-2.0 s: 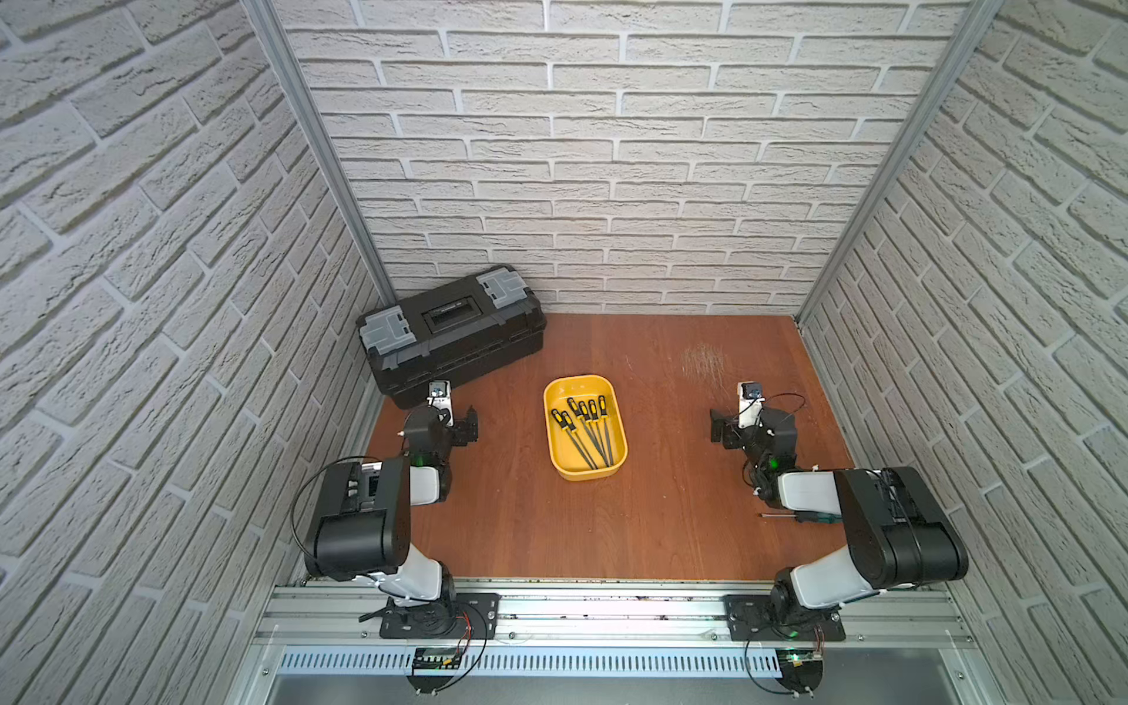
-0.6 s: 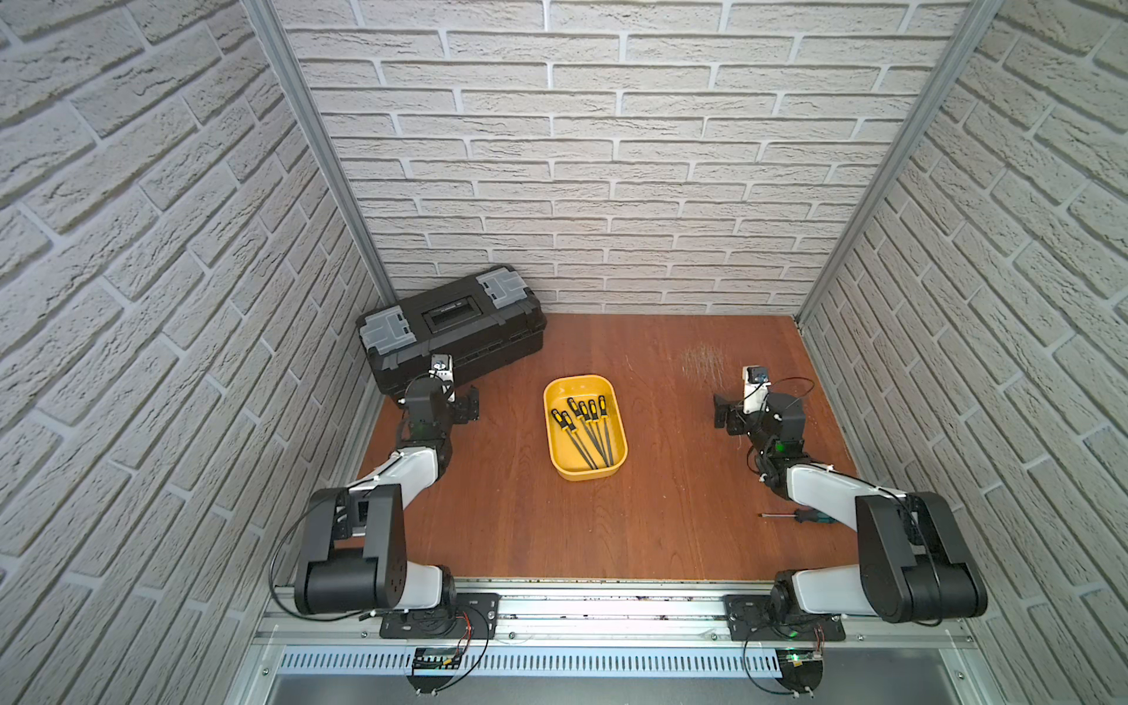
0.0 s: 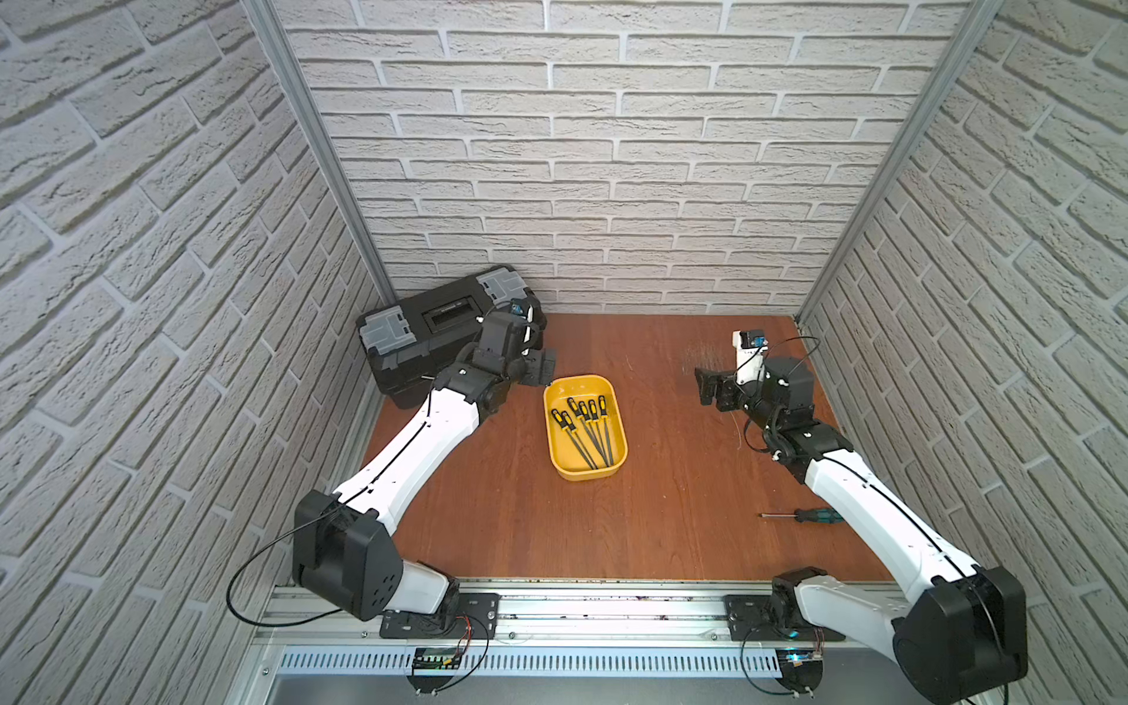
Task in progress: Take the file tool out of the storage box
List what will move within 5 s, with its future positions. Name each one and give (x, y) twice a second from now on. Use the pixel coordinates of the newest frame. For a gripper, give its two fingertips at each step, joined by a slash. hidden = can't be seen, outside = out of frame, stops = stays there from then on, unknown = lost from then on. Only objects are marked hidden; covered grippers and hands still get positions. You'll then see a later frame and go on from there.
file with black and yellow handle: (587, 428) (587, 428) (587, 428) (587, 428) (587, 428) (587, 428) (587, 428) (587, 427) (589, 415) (593, 403) (597, 399)
robot's left gripper: (502, 350)/(547, 357) (539, 374)/(581, 368) (562, 390)/(593, 381) (571, 393)/(587, 388) (568, 399)/(581, 395) (567, 402)/(578, 399) (568, 405)/(578, 402) (570, 405)/(576, 403) (575, 388)/(582, 385) (585, 381)/(592, 378) (590, 370)/(597, 368)
robot's right gripper: (696, 370)/(739, 365) (690, 385)/(731, 380) (687, 397)/(728, 389) (685, 404)/(725, 396) (683, 405)/(722, 398) (682, 408)/(723, 401) (684, 407)/(724, 401) (683, 410)/(724, 403) (670, 422)/(705, 414) (644, 416)/(662, 414) (615, 422)/(626, 422)

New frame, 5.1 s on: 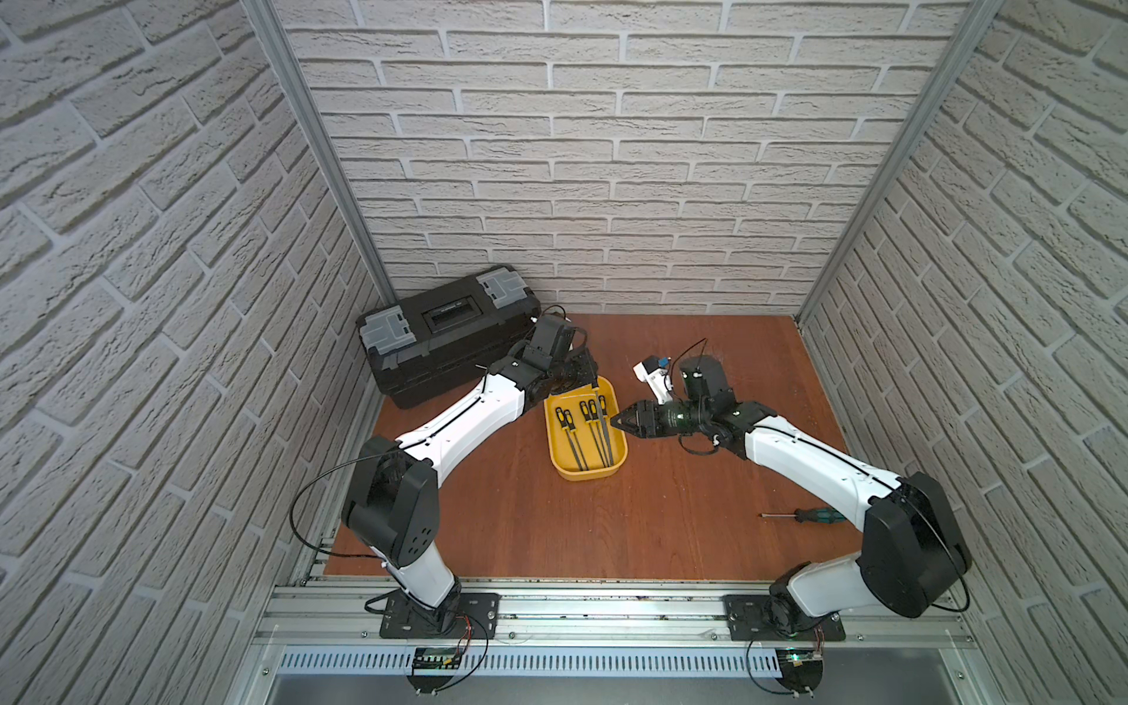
file with black and yellow handle: (598, 398) (598, 400) (599, 401) (599, 402) (600, 403) (605, 403) (612, 401) (656, 393) (696, 394) (714, 405) (714, 413)
robot's left gripper: (591, 370)/(597, 368) (591, 371)/(598, 369) (590, 371)/(596, 368) (589, 371)/(595, 368) (589, 372)/(596, 369) (588, 372)/(595, 369) (578, 373)/(600, 362) (565, 372)/(600, 358) (565, 379)/(602, 370) (565, 382)/(602, 374) (560, 387)/(598, 380)
robot's right gripper: (611, 423)/(621, 422) (599, 422)/(604, 422) (599, 422)/(603, 422) (599, 422)/(604, 422) (602, 427)/(607, 426) (603, 427)/(604, 427) (607, 427)/(607, 427) (658, 418)/(659, 418) (714, 417)/(716, 417) (721, 432)/(723, 432) (721, 430)/(722, 430)

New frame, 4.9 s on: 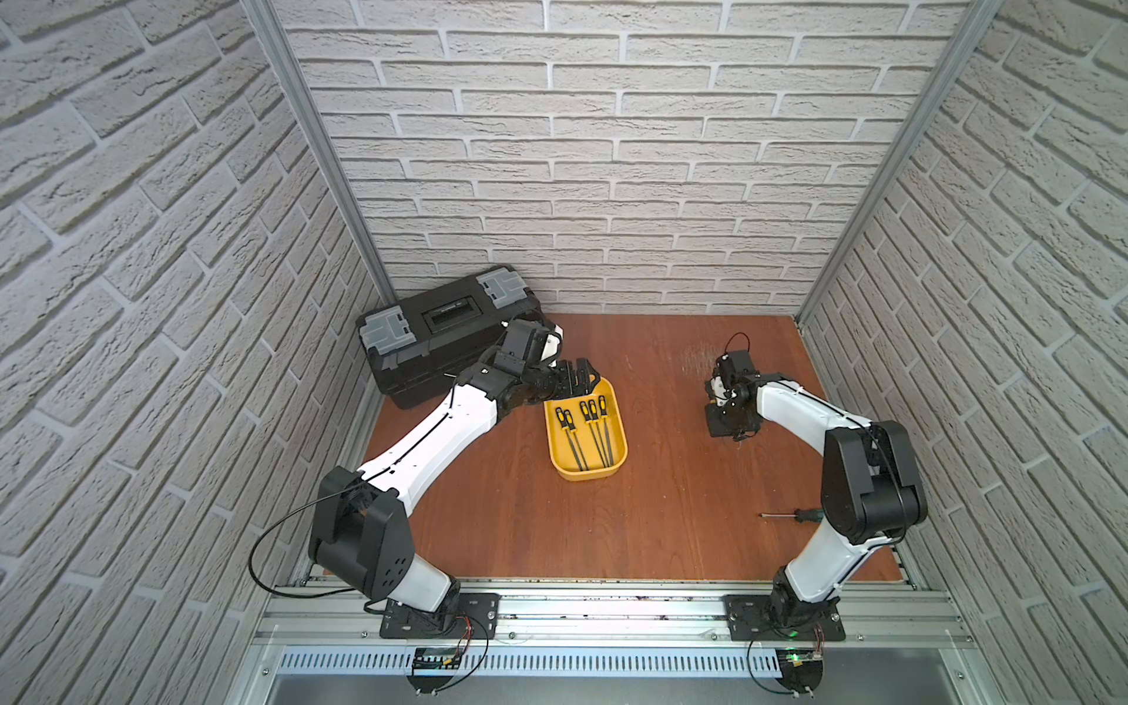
robot's left gripper: (561, 386)/(599, 379) (560, 388)/(598, 382) (557, 389)/(596, 384) (563, 392)/(602, 388) (570, 394)/(604, 392) (575, 400)/(597, 398) (575, 408)/(590, 406) (579, 410)/(590, 409) (584, 409)/(591, 407) (582, 411)/(589, 410) (586, 390)/(593, 387)
robot's right gripper: (721, 429)/(722, 429) (719, 436)/(721, 435) (717, 434)/(724, 434) (715, 411)/(731, 411) (681, 410)/(708, 407) (667, 420)/(699, 414) (667, 421)/(699, 416) (667, 421)/(699, 415) (667, 421)/(699, 415) (662, 429)/(692, 423) (633, 437)/(652, 434)

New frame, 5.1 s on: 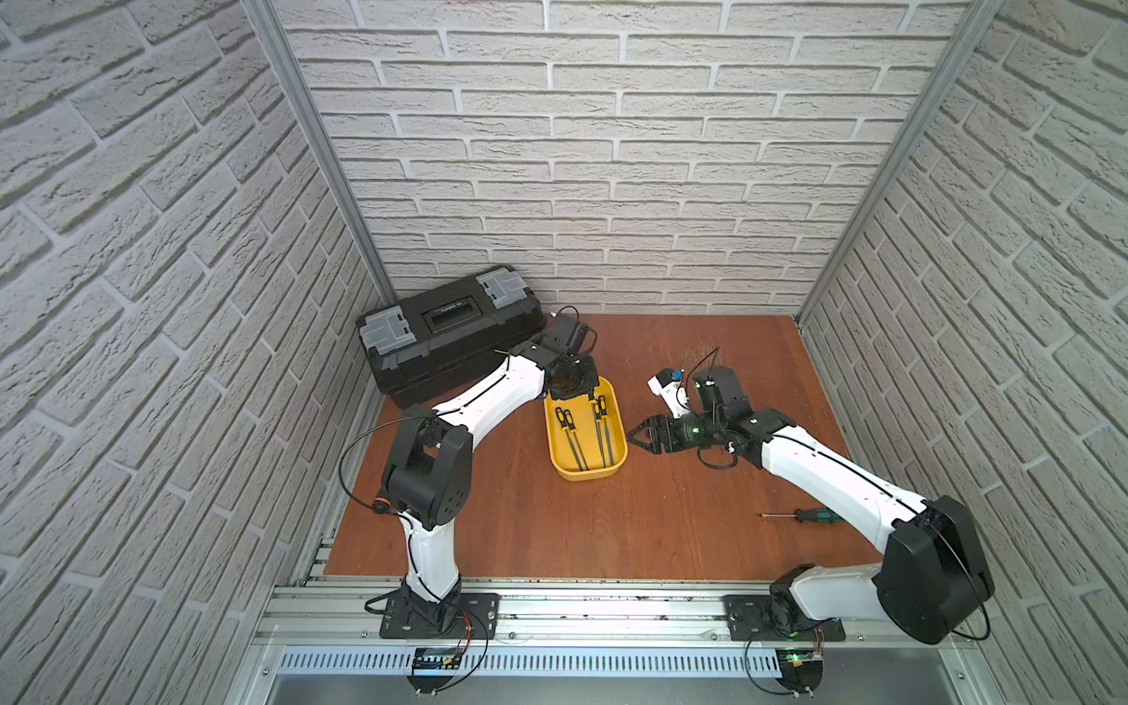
file with black and yellow handle: (596, 412) (601, 407) (603, 405) (603, 404) (606, 404) (619, 403) (658, 403) (690, 403) (693, 409) (696, 415) (698, 420)
robot's right gripper: (627, 438)/(645, 435) (608, 430)/(621, 429) (603, 426)/(612, 426) (604, 428)/(608, 428) (607, 428)/(608, 427) (619, 430)/(620, 430) (670, 427)/(672, 427) (694, 429)/(697, 429) stops

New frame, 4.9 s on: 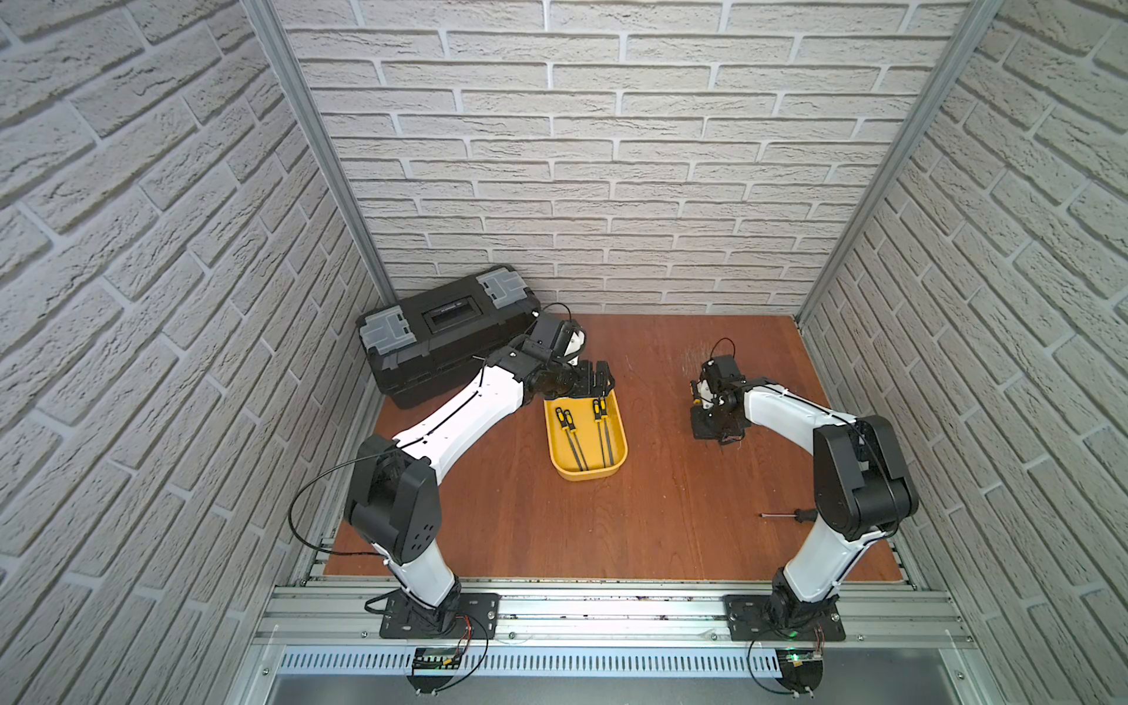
robot's left gripper: (576, 388)/(614, 385) (576, 389)/(614, 386) (577, 389)/(616, 387) (577, 390)/(616, 387) (575, 399)/(610, 398) (578, 406)/(605, 406) (581, 403)/(603, 403) (582, 405)/(601, 406) stops
robot's right gripper: (702, 432)/(704, 432) (702, 435)/(704, 435) (702, 438)/(704, 438) (700, 439)/(706, 439) (700, 423)/(713, 423) (686, 419)/(713, 420) stops

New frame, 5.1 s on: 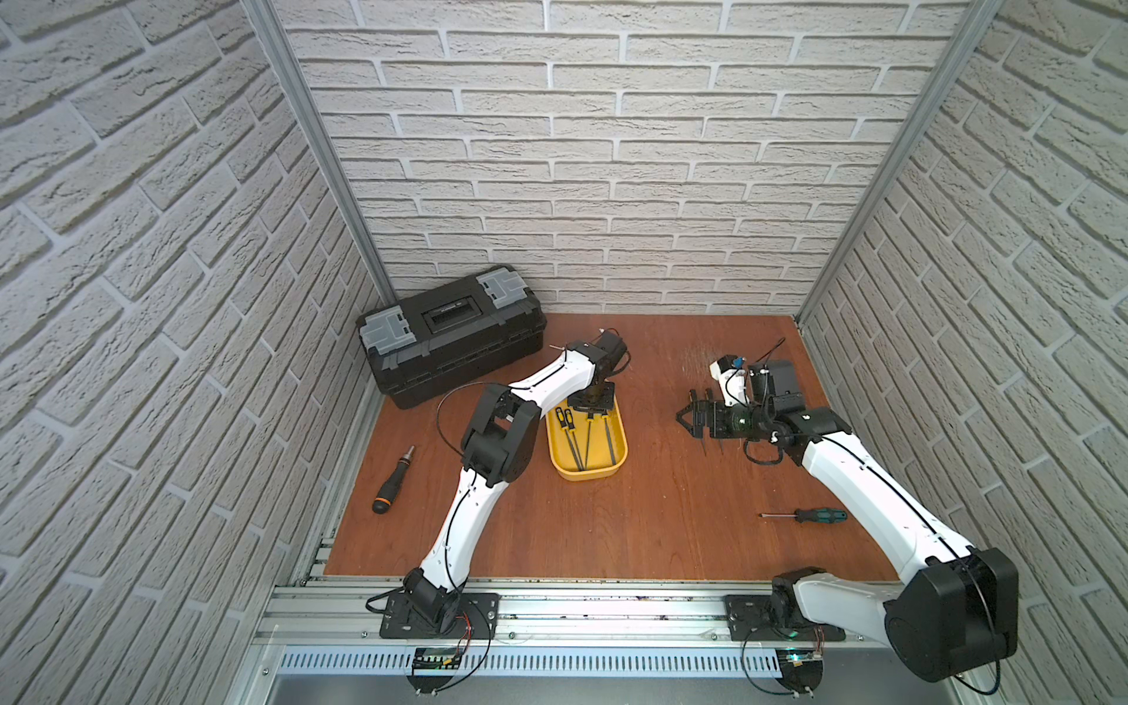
file with black and yellow handle: (589, 432) (590, 428) (603, 407) (612, 400) (618, 397) (620, 397) (621, 397) (627, 396) (640, 395) (666, 398) (679, 409)
robot's left gripper: (589, 410)/(597, 411) (592, 411)/(599, 411) (597, 384)/(604, 383) (606, 376)/(612, 374) (612, 372)/(618, 370) (616, 370)/(622, 368) (616, 371)/(623, 369) (611, 374)/(629, 367) (595, 373)/(628, 364) (589, 378)/(626, 376) (586, 392)/(622, 391)
robot's right gripper: (677, 417)/(713, 417) (672, 423)/(706, 422) (652, 422)/(677, 421) (631, 427)/(648, 426) (617, 425)/(630, 424) (617, 423)/(625, 422) (624, 422)/(626, 422) (626, 425)/(627, 425) (644, 424)/(646, 424) (671, 428)/(673, 428) (686, 437)/(688, 437)

